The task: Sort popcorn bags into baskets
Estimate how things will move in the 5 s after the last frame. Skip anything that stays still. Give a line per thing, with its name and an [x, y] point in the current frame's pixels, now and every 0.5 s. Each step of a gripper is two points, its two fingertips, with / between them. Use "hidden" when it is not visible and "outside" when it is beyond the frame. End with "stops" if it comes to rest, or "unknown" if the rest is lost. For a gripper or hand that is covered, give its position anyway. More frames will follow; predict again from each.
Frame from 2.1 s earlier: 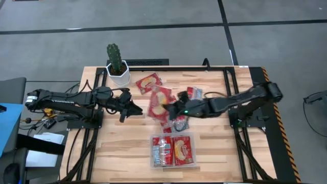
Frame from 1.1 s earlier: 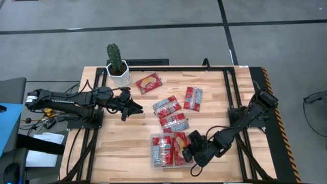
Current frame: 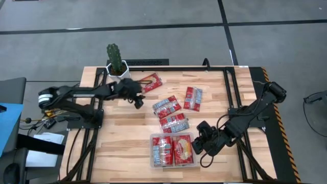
red popcorn bag: [149, 83] [150, 83] [149, 82] [148, 87] [149, 95] [149, 104] [150, 105] [150, 104] [151, 104] [153, 105] [160, 117]
robot's left gripper: [143, 92]/[146, 97] [148, 87]/[149, 94] [144, 92]/[144, 93] [143, 98]/[143, 98] [145, 110]/[145, 110] [145, 114]/[145, 114] [147, 114]/[147, 114] [147, 113]/[147, 113] [148, 113]/[148, 113] [149, 114]/[149, 115] [143, 136]/[143, 141]
robot's right gripper: [191, 143]/[196, 139] [191, 141]/[197, 137] [191, 140]/[196, 136] [187, 130]/[193, 127] [177, 122]/[182, 118] [170, 109]/[175, 106] [159, 106]/[163, 104] [162, 104]/[167, 102] [159, 104]/[164, 102] [157, 104]/[157, 104] [168, 114]/[168, 114]

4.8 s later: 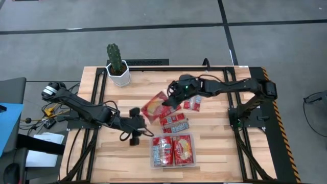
red popcorn bag: [156, 106] [166, 134] [165, 143] [162, 148] stops
robot's left gripper: [148, 126]/[148, 130] [139, 135]/[137, 141] [136, 129]/[135, 134] [135, 128]/[134, 134] [136, 121]/[136, 126] [137, 112]/[137, 117] [136, 113]/[136, 118] [136, 114]/[136, 119] [138, 104]/[139, 109] [157, 97]/[158, 102] [159, 98]/[162, 104]
robot's right gripper: [162, 104]/[162, 104] [169, 130]/[169, 130] [166, 143]/[166, 143] [164, 147]/[163, 143] [165, 142]/[164, 135] [161, 134]/[161, 129] [159, 135]/[159, 133] [159, 140]/[159, 140] [161, 136]/[161, 135] [187, 116]/[189, 110] [191, 114]/[194, 107]

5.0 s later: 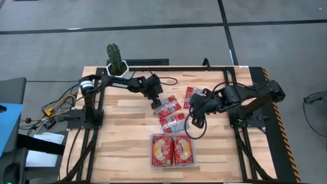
red popcorn bag with blue label: [167, 106] [169, 107] [166, 107] [162, 108] [161, 108] [161, 109] [161, 109] [162, 109] [166, 108] [166, 106] [165, 104]
robot's left gripper: [159, 98]/[162, 104] [157, 103]/[159, 108] [158, 107]/[158, 107] [158, 101]/[158, 101] [157, 100]/[157, 100] [158, 99]/[158, 99] [155, 105]/[155, 106] [155, 101]/[155, 109] [154, 108]/[154, 111] [155, 107]/[155, 107] [157, 104]/[157, 104]
robot's right gripper: [191, 114]/[194, 107] [189, 116]/[192, 109] [186, 109]/[190, 105] [175, 105]/[179, 101] [175, 101]/[178, 96] [169, 106]/[171, 101] [172, 106]/[174, 101] [172, 111]/[173, 106] [172, 111]/[173, 107] [175, 103]/[178, 99] [177, 99]/[179, 95]

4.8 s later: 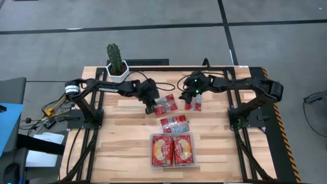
red popcorn bag with blue label: [165, 105] [165, 102] [167, 101] [171, 102] [174, 103] [183, 127] [186, 144] [185, 146] [184, 149] stops
robot's left gripper: [157, 104]/[157, 104] [158, 102]/[158, 102] [159, 101]/[159, 101] [161, 101]/[161, 101] [158, 110]/[158, 114] [153, 123]/[153, 127] [154, 123]/[153, 127] [154, 123]/[153, 127] [153, 122]/[152, 127] [154, 117]/[153, 123] [158, 104]/[159, 110]
robot's right gripper: [178, 99]/[181, 95] [174, 98]/[175, 95] [172, 100]/[172, 97] [170, 103]/[170, 102] [177, 101]/[177, 101] [186, 123]/[186, 123] [188, 140]/[188, 139] [188, 145]/[187, 144] [188, 146]/[184, 141] [185, 144]/[181, 138] [184, 139]/[181, 134]

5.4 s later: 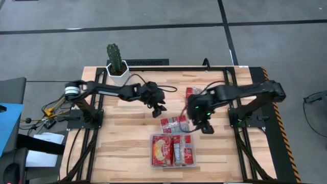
red popcorn bag with blue label: [175, 125] [175, 125] [177, 126] [175, 123] [171, 116] [167, 109] [168, 106] [171, 105] stops
robot's left gripper: [166, 103]/[167, 109] [171, 114]/[172, 119] [168, 122]/[168, 127] [167, 117]/[167, 117] [164, 110]/[164, 110] [163, 103]/[163, 103] [162, 101]/[162, 101] [166, 101]/[166, 101] [167, 99]/[167, 99] [168, 98]/[168, 98] [157, 100]/[157, 103]
robot's right gripper: [195, 131]/[194, 126] [206, 118]/[207, 112] [207, 120]/[208, 114] [205, 112]/[206, 107] [198, 99]/[201, 92] [190, 97]/[192, 91] [185, 95]/[186, 90] [185, 97]/[185, 93] [184, 102]/[183, 98] [179, 102]/[179, 100] [179, 100]/[179, 100]

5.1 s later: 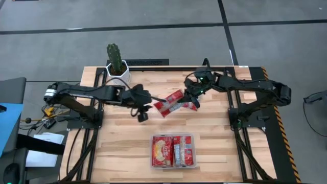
red popcorn bag with blue label: [171, 103] [168, 124] [165, 142] [164, 147] [163, 147] [161, 146] [161, 145] [161, 146] stops
robot's left gripper: [153, 102]/[154, 106] [136, 98]/[137, 103] [134, 97]/[135, 101] [134, 97]/[135, 101] [134, 97]/[135, 101] [133, 94]/[135, 99] [133, 93]/[135, 98] [133, 94]/[135, 98] [145, 88]/[148, 92] [159, 92]/[161, 94] [161, 94]/[163, 96]
robot's right gripper: [177, 102]/[177, 102] [169, 124]/[169, 123] [169, 140]/[168, 139] [169, 143]/[168, 141] [165, 144]/[162, 139] [163, 143]/[159, 137] [161, 139]/[157, 132] [162, 139]/[159, 133] [178, 105]/[179, 99] [197, 91]/[201, 89] [193, 101]/[195, 99]

